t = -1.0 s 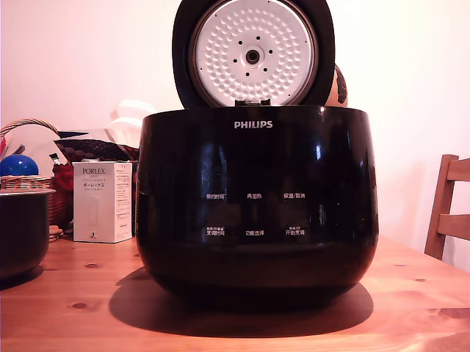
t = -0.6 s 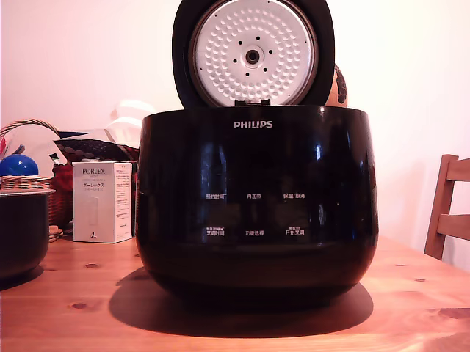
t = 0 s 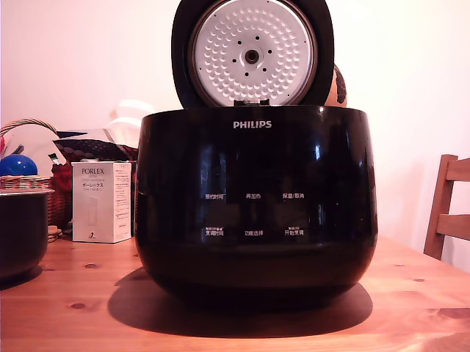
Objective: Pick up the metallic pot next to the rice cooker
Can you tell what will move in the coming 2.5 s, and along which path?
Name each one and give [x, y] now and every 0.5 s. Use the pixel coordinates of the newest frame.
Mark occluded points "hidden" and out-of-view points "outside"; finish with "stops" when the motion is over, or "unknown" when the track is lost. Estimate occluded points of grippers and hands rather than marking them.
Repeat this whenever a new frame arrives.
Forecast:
dark metallic pot: [19, 235] [19, 235] [19, 235] [19, 235] [11, 230] [14, 169]

